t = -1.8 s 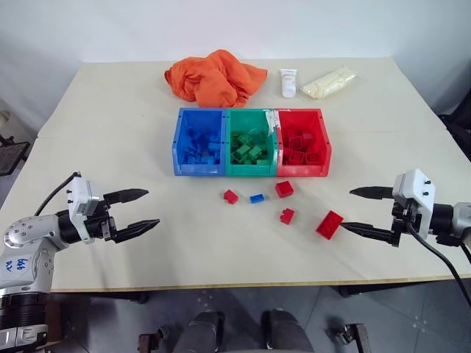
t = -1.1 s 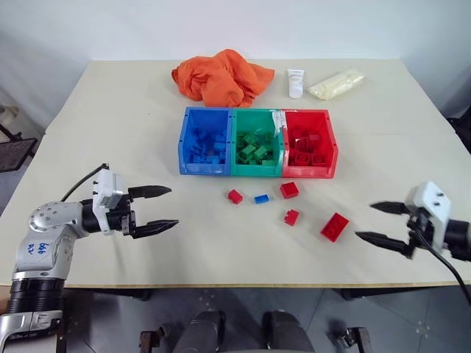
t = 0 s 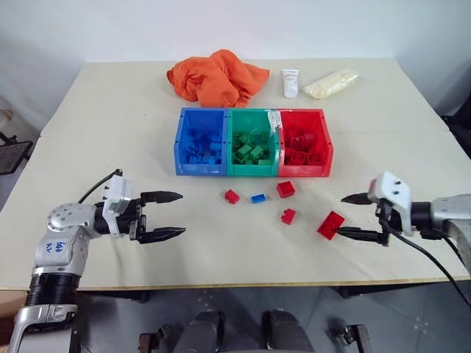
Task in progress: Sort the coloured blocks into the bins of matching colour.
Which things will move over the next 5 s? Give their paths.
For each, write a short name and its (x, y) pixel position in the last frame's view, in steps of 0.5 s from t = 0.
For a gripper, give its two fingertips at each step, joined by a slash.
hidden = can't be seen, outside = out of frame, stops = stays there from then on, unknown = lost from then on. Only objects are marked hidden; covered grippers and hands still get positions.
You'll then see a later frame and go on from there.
large rectangular red block: (331, 225) (326, 195) (320, 164) (310, 140) (292, 142) (293, 144) stops
small red block: (288, 216) (287, 216) (286, 216) (285, 215) (282, 215) (284, 215) (285, 215) (286, 215) (290, 203) (297, 172) (304, 140)
left gripper: (183, 196)/(186, 229) (183, 196)/(187, 229) (182, 195)/(187, 228) (182, 193)/(188, 227) (183, 188)/(188, 221) (175, 195)/(179, 227) (170, 200)/(173, 233) (176, 198)/(181, 232) (179, 199)/(184, 233) (179, 197)/(184, 231) (180, 196)/(185, 229)
right gripper: (341, 200)/(333, 230) (333, 176)/(323, 200) (325, 152)/(314, 170) (316, 130)/(302, 145) (303, 138)/(291, 165) (340, 192)/(331, 222) (357, 210)/(350, 242) (307, 202)/(301, 232) (280, 188)/(275, 213) (290, 160)/(284, 181) (299, 132)/(292, 148)

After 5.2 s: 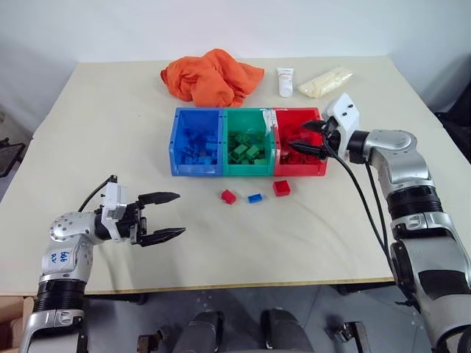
small red block: (298, 138) (285, 159) (289, 160) (287, 160) (288, 160) (287, 160) stops
square red block: (281, 188) (281, 188) (284, 188) (282, 188) (283, 188) (284, 186) (284, 184) (299, 139) (293, 153) stops
left gripper: (180, 196)/(186, 229) (181, 196)/(186, 229) (181, 194)/(185, 228) (180, 194)/(185, 228) (183, 195)/(188, 229) (183, 194)/(188, 228) (183, 193)/(189, 227) (185, 191)/(191, 224) (185, 191)/(192, 224) (183, 193)/(189, 226) (169, 197)/(177, 229)
right gripper: (301, 125)/(288, 143) (297, 152)/(288, 182) (362, 206)/(353, 237) (357, 196)/(344, 225) (305, 183)/(288, 205) (297, 180)/(279, 198) (290, 177)/(271, 190) (309, 119)/(287, 137) (309, 133)/(292, 159) (325, 175)/(321, 208) (359, 184)/(358, 219)

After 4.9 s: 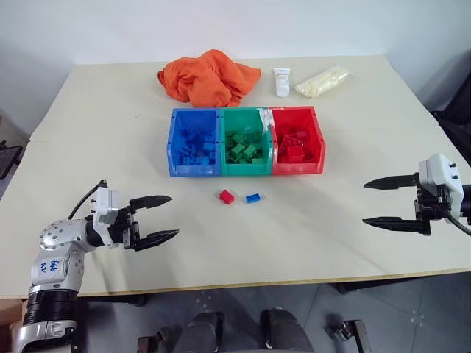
large rectangular red block: (291, 143) (297, 144) (298, 144) (300, 145) (302, 146) (302, 145) (302, 145) (303, 146) (305, 146) (300, 144) (297, 144)
small red block: (283, 158) (289, 160) (290, 160) (292, 160) (294, 160) (293, 160) (294, 160) (294, 160) (297, 160) (291, 160) (289, 159)
square red block: (294, 154) (301, 155) (302, 155) (304, 156) (306, 156) (305, 155) (306, 155) (308, 156) (309, 156) (304, 154) (302, 154)
small blue block: (252, 198) (258, 198) (258, 199) (260, 199) (261, 199) (261, 199) (261, 198) (265, 179) (215, 134) (197, 149) (193, 150)
small red block: (227, 197) (231, 196) (232, 196) (233, 196) (235, 196) hidden hidden (236, 196) (238, 196) (233, 196) (232, 196)
left gripper: (172, 199)/(179, 231) (157, 190)/(169, 221) (147, 201)/(160, 235) (224, 190)/(229, 227) (263, 184)/(270, 214) (269, 186)/(274, 215) (263, 193)/(266, 201) (268, 174)/(270, 183) (213, 130)/(220, 138) (205, 114)/(223, 138) (177, 163)/(190, 194)
right gripper: (364, 185)/(362, 221) (343, 179)/(340, 213) (332, 176)/(329, 210) (325, 176)/(320, 212) (343, 187)/(331, 221) (347, 195)/(333, 229) (351, 191)/(335, 224) (351, 184)/(334, 218) (345, 176)/(330, 210) (345, 173)/(330, 207) (340, 169)/(328, 202)

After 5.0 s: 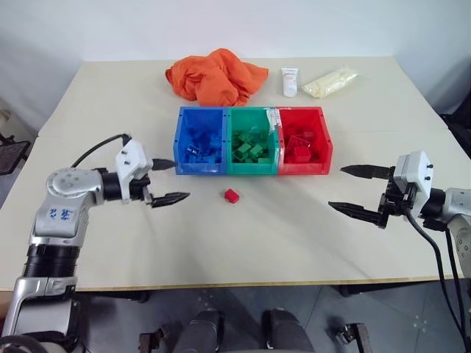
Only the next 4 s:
small red block: (232, 196) (232, 196) (232, 197) (241, 192) (273, 163) (305, 133) hidden hidden hidden
left gripper: (177, 163)/(190, 194) (197, 173)/(207, 203) (218, 183)/(224, 213) (238, 180)/(244, 204) (269, 152)/(277, 173) (300, 125)/(310, 143) (307, 98)/(325, 125) (277, 91)/(296, 120) (218, 112)/(230, 145)
right gripper: (340, 169)/(328, 202) (340, 172)/(329, 206) (341, 175)/(329, 210) (342, 178)/(330, 212) (351, 180)/(335, 213) (360, 182)/(340, 214) (363, 184)/(342, 216) (357, 174)/(337, 207) (343, 162)/(329, 195)

